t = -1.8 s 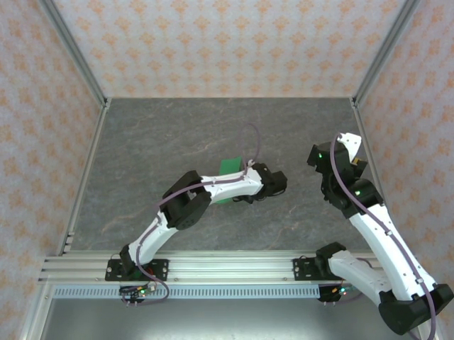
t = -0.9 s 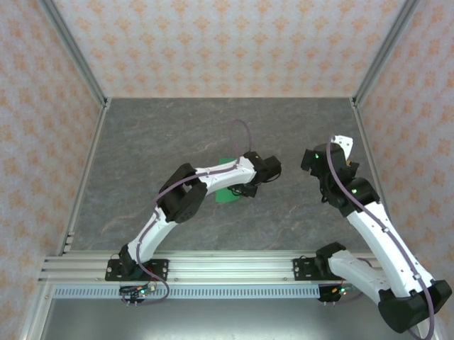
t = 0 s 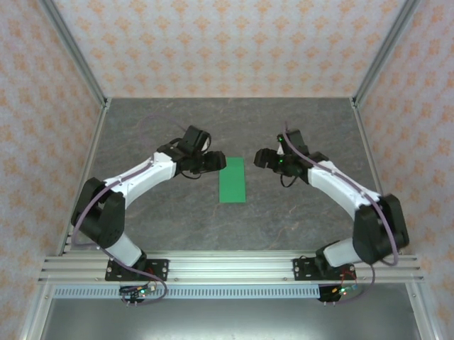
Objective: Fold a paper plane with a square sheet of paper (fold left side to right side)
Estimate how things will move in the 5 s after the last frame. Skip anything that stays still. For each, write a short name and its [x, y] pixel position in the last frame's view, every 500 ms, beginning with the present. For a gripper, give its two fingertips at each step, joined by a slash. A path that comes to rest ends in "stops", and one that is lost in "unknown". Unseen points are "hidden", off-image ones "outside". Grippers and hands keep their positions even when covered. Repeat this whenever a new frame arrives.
robot's left gripper: [209, 167]/[223, 164] [216, 173]/[228, 169] [219, 179]/[229, 175] [218, 185]/[228, 181] [222, 186]/[229, 184] [223, 187]/[226, 186] [224, 185]/[225, 185] [225, 185]/[226, 185] [225, 186]/[226, 186] [225, 185]/[226, 184] [222, 187]/[226, 186]
robot's right gripper: [258, 160]/[276, 166] [246, 163]/[262, 170] [246, 163]/[262, 169] [246, 163]/[262, 169] [246, 163]/[262, 169] [249, 166]/[265, 171] [237, 199]/[255, 189] [221, 217]/[235, 198] [219, 211]/[230, 195] [223, 199]/[229, 191] [227, 193]/[227, 192]

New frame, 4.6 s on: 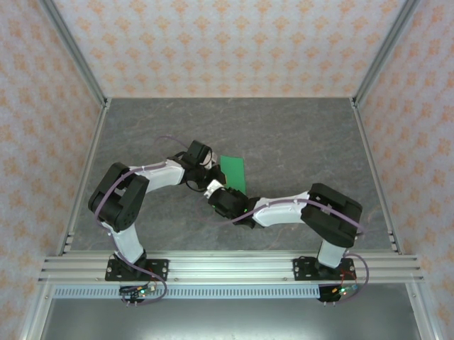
robot's left gripper: [225, 184]/[226, 184] [220, 188]/[225, 186] [206, 180]/[216, 176] [227, 166]/[232, 164] [231, 172]/[236, 171] stops
robot's right gripper: [224, 197]/[228, 192] [226, 192]/[226, 192] [226, 196]/[226, 196] [223, 198]/[223, 198] [222, 198]/[222, 198] [229, 190]/[229, 190] [231, 190]/[231, 189] stops

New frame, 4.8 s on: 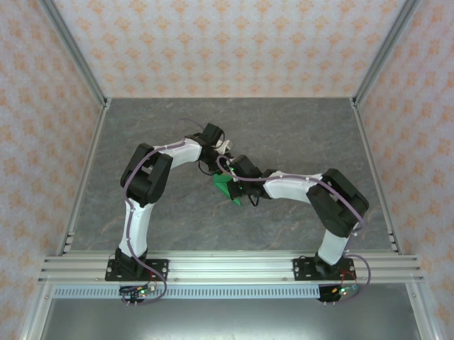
robot's right gripper: [232, 188]/[232, 188] [231, 189]/[231, 189] [231, 190]/[231, 190] [232, 189]/[232, 189] [232, 189]/[232, 189] [233, 189]/[233, 189] [233, 189]/[233, 189] [232, 189]/[232, 189] [231, 190]/[231, 190] [232, 198]/[233, 197] [227, 197]/[236, 194]

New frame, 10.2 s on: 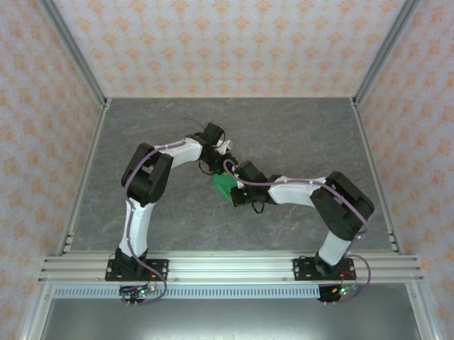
robot's left gripper: [233, 173]/[237, 172] [233, 173]/[237, 172] [233, 173]/[237, 172] [233, 173]/[237, 172] [234, 169]/[239, 169] [221, 161]/[225, 159] [217, 182]/[220, 181] [226, 189]/[229, 188] [224, 191]/[227, 190] stops

